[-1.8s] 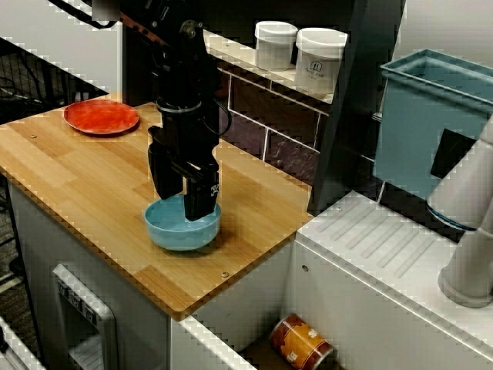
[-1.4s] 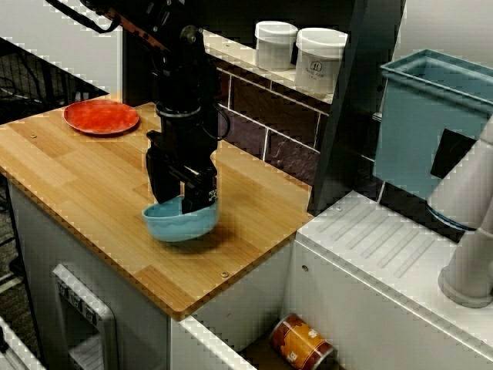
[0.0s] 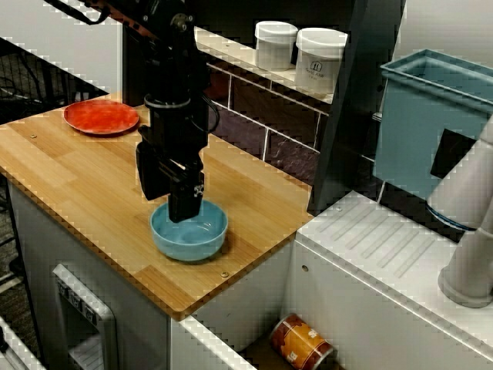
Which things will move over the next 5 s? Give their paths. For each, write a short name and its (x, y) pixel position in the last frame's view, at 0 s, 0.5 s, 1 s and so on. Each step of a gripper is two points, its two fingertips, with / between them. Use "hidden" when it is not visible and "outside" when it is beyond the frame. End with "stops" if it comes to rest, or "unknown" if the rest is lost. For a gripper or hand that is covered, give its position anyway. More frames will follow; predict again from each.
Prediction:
blue bowl: (189, 230) (189, 231) (189, 232) (168, 212) (133, 188) (99, 163) (101, 153) (149, 152) (197, 150) (212, 185) (222, 203)
black robot gripper: (156, 197)/(183, 218) (163, 214)/(186, 233) (169, 217)/(174, 221) (147, 199)/(153, 204) (113, 178)/(119, 182) (80, 157)/(85, 160) (83, 147)/(89, 151) (130, 146)/(135, 150) (176, 142)/(181, 146) (192, 174)/(197, 178) (201, 190)/(206, 194)

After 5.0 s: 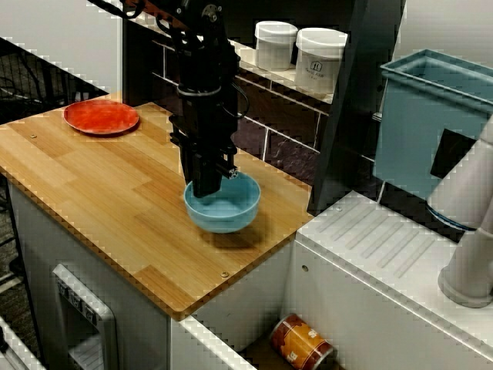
blue bowl: (222, 203) (227, 215) (225, 220) (224, 222) (224, 222) (211, 212) (180, 190) (146, 166) (132, 159) (128, 156) (128, 156)
black robot gripper: (201, 190)/(206, 194) (205, 195)/(213, 200) (197, 185)/(220, 199) (195, 190)/(224, 209) (188, 197)/(216, 218) (171, 192)/(198, 212) (143, 166)/(168, 183) (108, 147)/(132, 163) (96, 140)/(119, 154) (92, 134)/(115, 148) (91, 130)/(114, 142)

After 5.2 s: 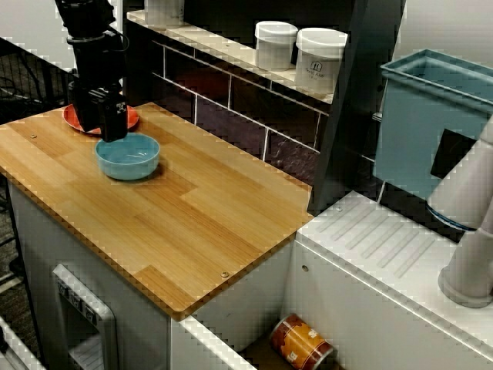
blue bowl: (128, 156) (128, 156) (128, 156) (125, 159) (112, 170) (108, 173) (108, 173) (108, 173) (110, 175) (124, 188) (143, 208)
black robot gripper: (91, 128)/(114, 140) (127, 113)/(152, 123) (156, 113)/(182, 124) (148, 138)/(174, 152) (132, 143)/(156, 159) (107, 145)/(131, 160) (86, 143)/(108, 159) (77, 143)/(97, 160) (90, 154)/(110, 172) (111, 170)/(131, 191) (137, 188)/(156, 210)

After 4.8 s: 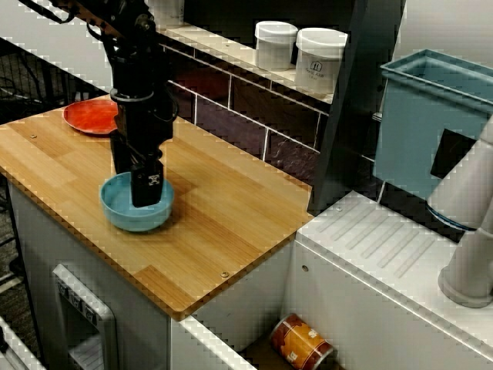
blue bowl: (136, 201) (153, 220) (166, 238) (166, 238) (166, 238) (166, 238) (166, 238) (166, 238) (189, 225) (213, 211) (217, 208)
black robot gripper: (127, 183)/(146, 204) (149, 198)/(170, 220) (165, 217)/(186, 240) (156, 192)/(178, 219) (149, 189)/(171, 218) (155, 209)/(164, 222) (157, 232)/(163, 238) (170, 243)/(175, 249) (201, 230)/(207, 236) (223, 214)/(228, 218) (216, 210)/(221, 215)

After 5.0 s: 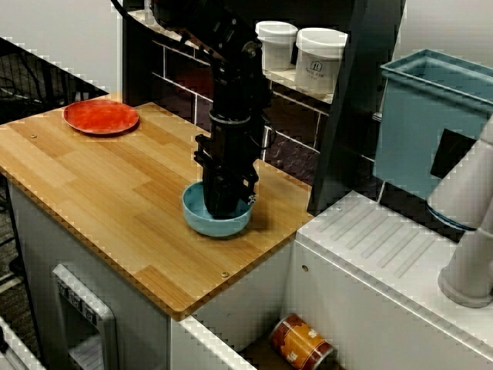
blue bowl: (217, 208) (208, 200) (169, 183) (131, 164) (108, 154) (87, 147) (82, 146) (82, 146) (82, 146) (82, 146) (86, 149)
black robot gripper: (216, 210)/(221, 215) (195, 204)/(201, 209) (156, 186)/(162, 190) (119, 166)/(124, 170) (93, 154)/(99, 158) (70, 148)/(76, 151) (71, 138)/(76, 142) (69, 111)/(74, 114) (45, 94)/(51, 97) (48, 110)/(53, 113) (56, 124)/(61, 128)

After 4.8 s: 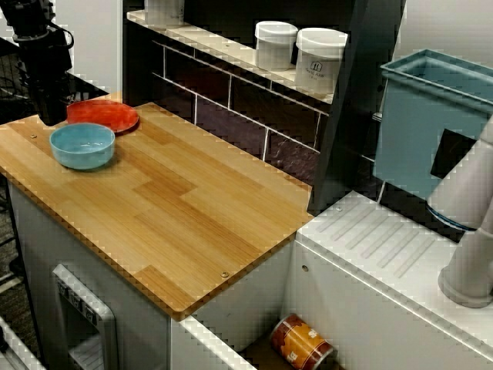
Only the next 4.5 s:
blue bowl: (82, 146) (91, 153) (100, 159) (117, 173) (136, 190) (158, 209) (172, 222) stops
black robot gripper: (49, 120)/(55, 123) (66, 131)/(71, 134) (82, 141)/(88, 145) (98, 155)/(104, 158) (116, 170)/(122, 174) (137, 187)/(142, 192) (145, 194)/(150, 199) (135, 183)/(140, 187) (137, 176)/(143, 181) (154, 199)/(160, 203)

